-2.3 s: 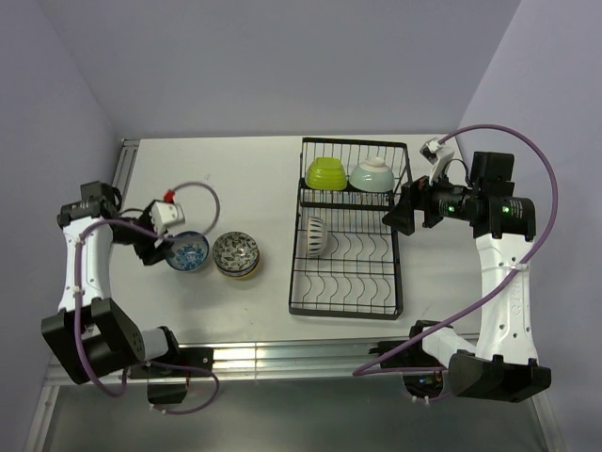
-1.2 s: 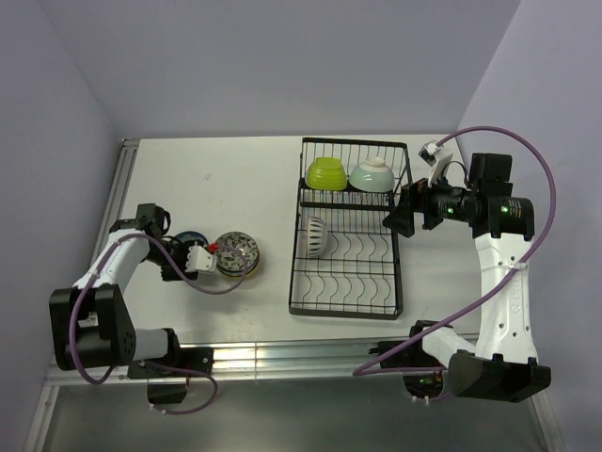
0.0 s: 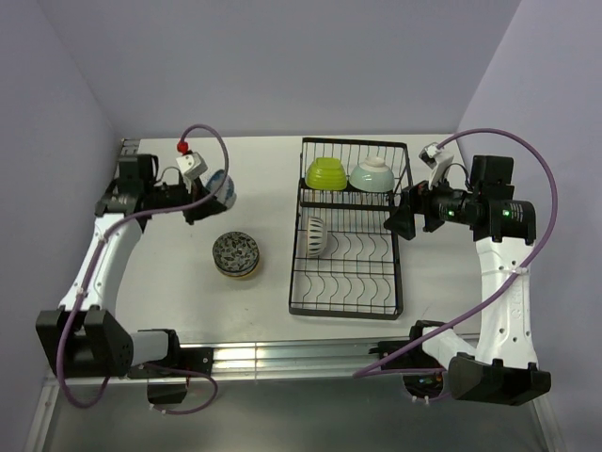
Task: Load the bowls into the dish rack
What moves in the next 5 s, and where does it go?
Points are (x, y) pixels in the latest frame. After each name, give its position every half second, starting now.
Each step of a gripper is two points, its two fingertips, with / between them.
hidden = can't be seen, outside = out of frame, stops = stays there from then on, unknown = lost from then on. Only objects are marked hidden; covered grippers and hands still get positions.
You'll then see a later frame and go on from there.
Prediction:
blue and white floral bowl: (221, 190) (265, 227) (305, 258) (301, 258) (296, 252) (295, 244) (295, 241) (295, 241) (294, 241) (295, 243) (305, 247)
robot's left gripper: (226, 207)/(226, 207) (284, 248)/(284, 248) (308, 252)/(308, 252) (307, 248)/(307, 248) (295, 235)/(295, 235) (293, 222)/(293, 222) (293, 221)/(293, 221) (293, 220)/(293, 220) (291, 220)/(292, 220) (290, 223)/(291, 222) (291, 229)/(293, 219)
robot's right gripper: (385, 223)/(409, 208) (385, 224)/(410, 209) (387, 224)/(412, 210) (380, 240)/(403, 227) (353, 246)/(371, 234) (323, 241)/(343, 226) (290, 246)/(313, 229) (284, 243)/(309, 226) (281, 246)/(301, 233) (282, 248)/(301, 236) (295, 255)/(314, 242)

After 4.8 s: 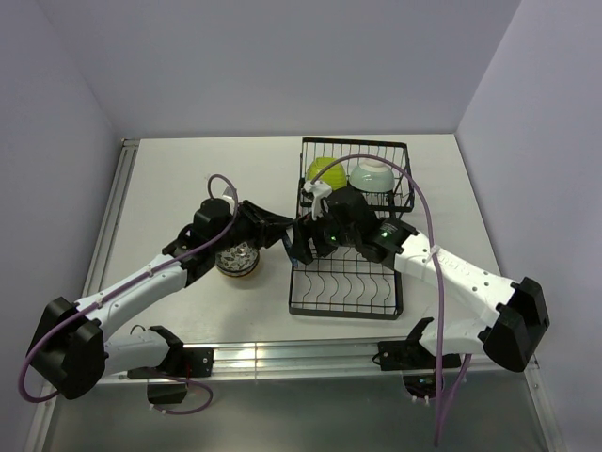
blue and white floral bowl: (298, 245) (315, 251) (337, 251) (345, 246) (346, 241) (346, 235) (348, 238) (346, 244) (341, 244) (337, 240) (344, 246)
robot's left gripper: (291, 227)/(293, 220) (290, 235)/(295, 214) (286, 235)/(295, 214) (270, 225)/(280, 205) (266, 222)/(275, 202) (264, 222)/(273, 202) (264, 225)/(273, 205) (262, 227)/(270, 207) (263, 229)/(270, 210) (262, 229)/(268, 209) (258, 226)/(263, 215)
robot's right gripper: (290, 253)/(309, 240) (308, 261)/(328, 248) (332, 259)/(353, 250) (337, 249)/(361, 245) (336, 242)/(359, 239) (333, 238)/(357, 235) (336, 245)/(359, 240) (332, 254)/(355, 247) (326, 255)/(348, 249) (323, 247)/(346, 244) (332, 259)/(355, 258)

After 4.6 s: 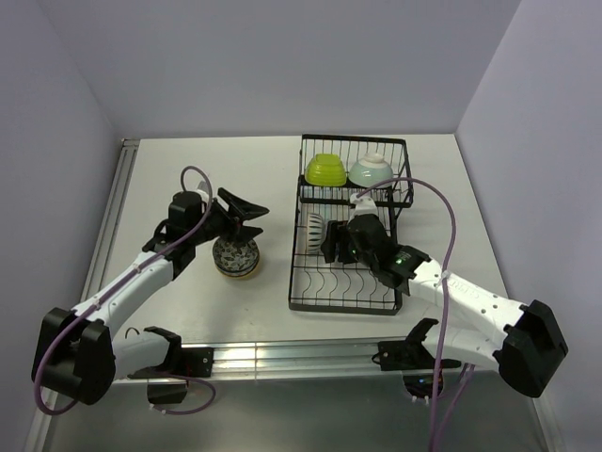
blue and white floral bowl: (337, 239) (347, 249) (350, 250) (351, 250) (351, 250) (352, 249) (352, 248) (350, 246) (346, 244) (345, 239) (348, 234)
robot's left gripper: (261, 230)/(267, 211) (262, 225)/(267, 218) (312, 260)/(316, 266) (328, 273)/(331, 281) (336, 271)/(340, 280) (343, 272)/(345, 275) (345, 273)/(346, 274) (345, 271)/(346, 272) (345, 266)/(345, 267) (345, 257)/(345, 258) (350, 250)/(350, 251)
robot's right gripper: (323, 247)/(347, 244) (333, 259)/(356, 259) (336, 259)/(360, 261) (337, 260)/(360, 262) (337, 259)/(360, 261) (337, 259)/(360, 261) (338, 258)/(361, 260) (339, 256)/(362, 259) (336, 252)/(365, 256) (337, 245)/(365, 249) (339, 242)/(367, 247)

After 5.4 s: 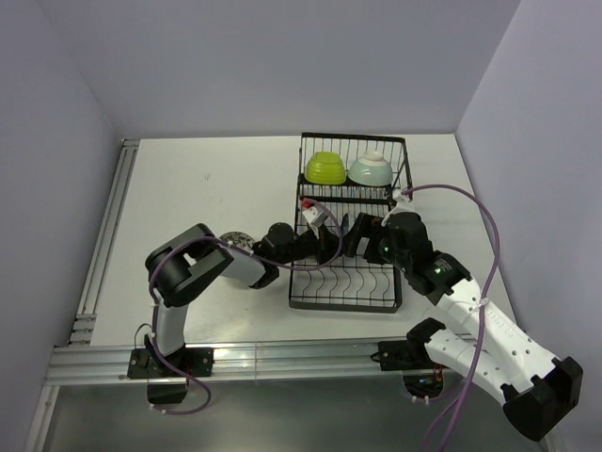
robot's left gripper: (351, 246)/(352, 246) (349, 243)/(350, 243) (347, 242)/(347, 242) (337, 240)/(340, 243) (330, 236)/(344, 247) (322, 245)/(338, 258) (295, 229)/(311, 252) (210, 203)/(223, 227) (211, 216)/(201, 243) (223, 249)/(208, 263) (222, 257)/(210, 267)
robot's right gripper: (340, 241)/(368, 246) (340, 241)/(368, 246) (341, 241)/(369, 245) (341, 240)/(369, 245) (342, 240)/(370, 245) (342, 241)/(370, 244) (337, 250)/(364, 245) (331, 264)/(352, 244) (340, 285)/(351, 262) (342, 280)/(353, 258) (342, 279)/(353, 258)

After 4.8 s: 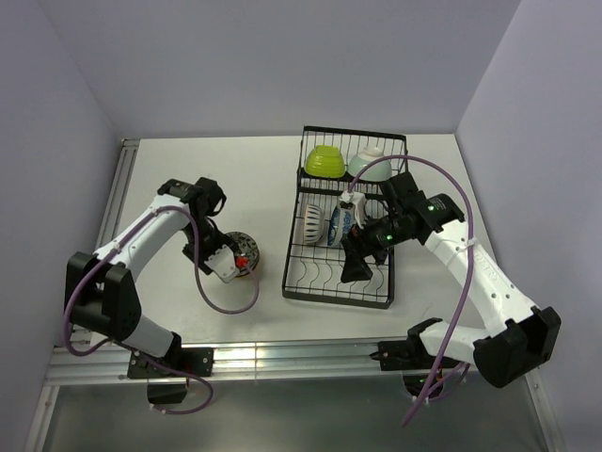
pink bowl with black floral interior: (235, 251) (235, 251) (239, 243) (252, 232) (284, 249) (314, 261) (319, 266) (318, 269) (316, 267) stops
robot's left gripper: (220, 254)/(206, 266) (220, 262)/(214, 266) (219, 261)/(219, 261) (241, 243)/(241, 243) (274, 262)/(274, 262) (310, 266)/(310, 266) (316, 261)/(316, 261) (315, 264)/(315, 264) (311, 258)/(311, 258) (305, 259)/(310, 254) (288, 240)/(294, 239)
robot's right gripper: (342, 279)/(353, 258) (342, 278)/(353, 258) (342, 276)/(354, 256) (347, 271)/(360, 252) (359, 260)/(376, 245) (364, 256)/(382, 241) (367, 250)/(388, 235) (368, 251)/(389, 236) (368, 251)/(389, 236) (368, 253)/(389, 238) (369, 258)/(390, 241)

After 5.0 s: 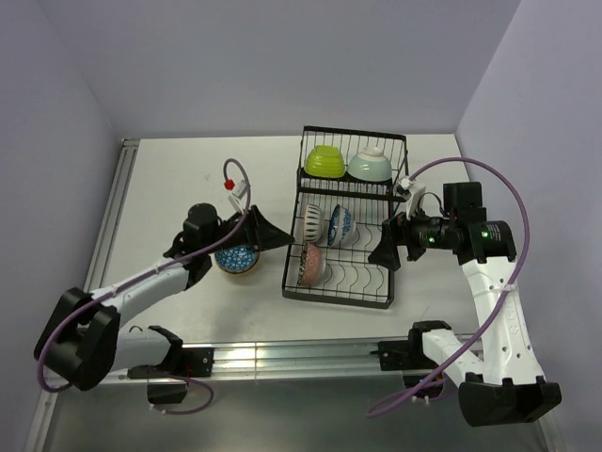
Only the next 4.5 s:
blue lattice bowl with red and white exterior: (236, 256) (236, 256) (236, 256) (236, 255) (237, 254) (237, 252) (242, 241) (285, 242) (332, 250) (348, 253)
robot's left gripper: (287, 240)/(294, 239) (232, 214)/(246, 237) (232, 250)/(234, 276) (237, 255)/(235, 278) (238, 262)/(236, 276) (238, 269)/(238, 270) (240, 260)/(240, 261) (285, 250)/(286, 251) (341, 276)/(341, 277) (352, 273)/(353, 274)
robot's right gripper: (369, 258)/(390, 241) (370, 260)/(390, 243) (371, 258)/(392, 242) (372, 258)/(394, 242) (372, 259)/(394, 244) (374, 259)/(396, 243) (374, 243)/(397, 228) (364, 235)/(385, 230) (361, 240)/(379, 248) (356, 248)/(376, 257)

